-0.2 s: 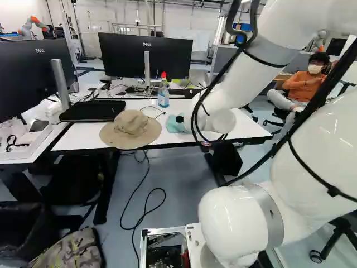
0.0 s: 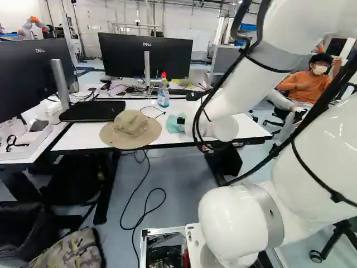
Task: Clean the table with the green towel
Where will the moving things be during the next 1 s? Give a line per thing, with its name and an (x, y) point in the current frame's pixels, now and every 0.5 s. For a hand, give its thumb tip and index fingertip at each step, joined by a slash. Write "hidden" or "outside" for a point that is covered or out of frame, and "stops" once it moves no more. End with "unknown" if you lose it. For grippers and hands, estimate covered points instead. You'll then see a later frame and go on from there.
human hand on the right: (334, 61)/(336, 58) (312, 109)/(311, 113) (313, 111)/(312, 114)

